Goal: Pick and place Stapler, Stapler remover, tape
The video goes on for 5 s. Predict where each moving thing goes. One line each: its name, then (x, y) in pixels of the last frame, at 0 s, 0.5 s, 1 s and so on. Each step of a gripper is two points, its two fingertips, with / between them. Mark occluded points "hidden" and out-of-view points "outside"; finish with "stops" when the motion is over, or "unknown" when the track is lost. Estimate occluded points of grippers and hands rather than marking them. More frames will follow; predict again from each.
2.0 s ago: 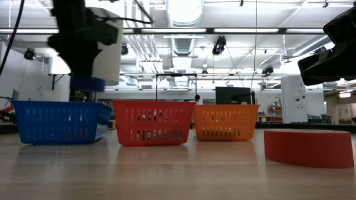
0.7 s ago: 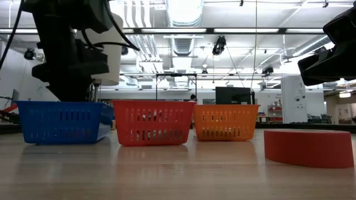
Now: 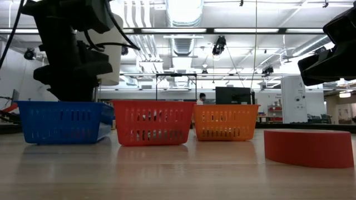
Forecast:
robot's left gripper: (83, 111)/(91, 111) (121, 74)/(131, 70) (149, 69)/(158, 63) (154, 71)/(162, 65) (170, 88)/(178, 83) (176, 108)/(184, 106) (174, 116)/(180, 116) (174, 121)/(176, 121) (163, 109)/(164, 109) (138, 65)/(139, 64) (82, 79)/(82, 77)

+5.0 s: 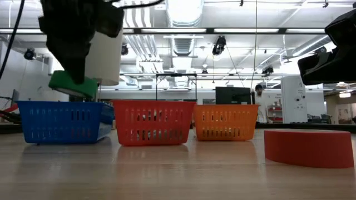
blue tape roll: (79, 118) (87, 111) (92, 110) (92, 117) (92, 117) hidden hidden (90, 118) stops
green tape roll: (73, 84) (76, 99) (82, 98) (88, 91) (92, 91) (81, 117) (81, 124) (80, 134) stops
blue plastic basket: (65, 122) (70, 122) (74, 122) (75, 122) (75, 122) (75, 122) (73, 122) stops
robot's left gripper: (82, 79)/(82, 77) (86, 100)/(87, 99) (87, 97)/(88, 97) (97, 86)/(98, 85) (101, 86)/(102, 84) (86, 108)/(87, 107) (92, 109)/(94, 107) (101, 96)/(106, 89) (153, 61)/(156, 50) (176, 25)/(177, 10) (177, 16)/(178, 1)
robot's right gripper: (306, 79)/(306, 79) (306, 79)/(306, 79) (306, 79)/(306, 79) (306, 79)/(306, 79) (306, 79)/(306, 79) (306, 79)/(306, 79) (306, 80)/(306, 80) (306, 80)/(306, 80) (300, 52)/(300, 52) (309, 46)/(309, 46) (301, 61)/(301, 62)

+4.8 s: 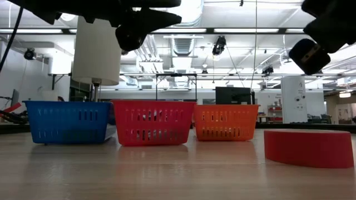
red tape roll: (309, 148) (309, 148) (309, 148) (311, 147) (292, 99) hidden hidden hidden hidden hidden (114, 42)
robot's left gripper: (177, 18)/(178, 3) (176, 14)/outside (176, 14)/outside (175, 19)/(176, 2) (177, 12)/outside outside outside outside outside outside (106, 38)/(107, 34)
robot's right gripper: (305, 32)/(305, 32) (290, 76)/(282, 85) (292, 122)/(277, 127) (291, 141)/(282, 142) (273, 117)/(271, 118) (231, 9)/(230, 10) outside outside outside outside (251, 20)/(242, 27)

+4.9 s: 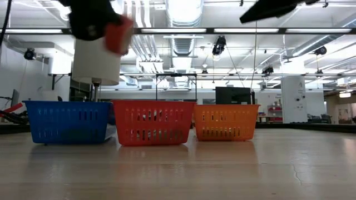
red tape roll: (118, 35) (98, 69) (82, 98) (83, 106) (80, 114) stops
robot's left gripper: (127, 23)/(126, 18) (80, 73)/(81, 70) (87, 94)/(88, 91) (86, 103)/(88, 100) (82, 96)/(85, 86) (138, 57)/(138, 56) (127, 33)/(127, 33) (96, 52)/(96, 51) (82, 47)/(81, 46) (75, 55)/(75, 54) (77, 50)/(76, 49)
robot's right gripper: (250, 13)/(241, 22) (251, 27)/(243, 33) (249, 24)/(242, 31) (249, 24)/(242, 31) (249, 25)/(242, 31) (241, 47)/(241, 47) (253, 37)/(253, 37) (278, 39)/(278, 39) (273, 44)/(273, 44) (272, 50)/(272, 50) (273, 41)/(273, 41)

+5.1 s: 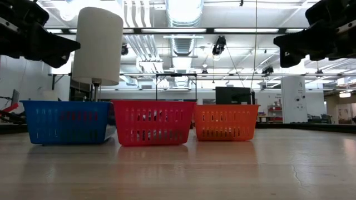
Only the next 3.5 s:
robot's right gripper: (273, 42)/(273, 42) (273, 44)/(273, 44) (284, 47)/(284, 47) (291, 42)/(291, 42) (291, 47)/(291, 47) stops

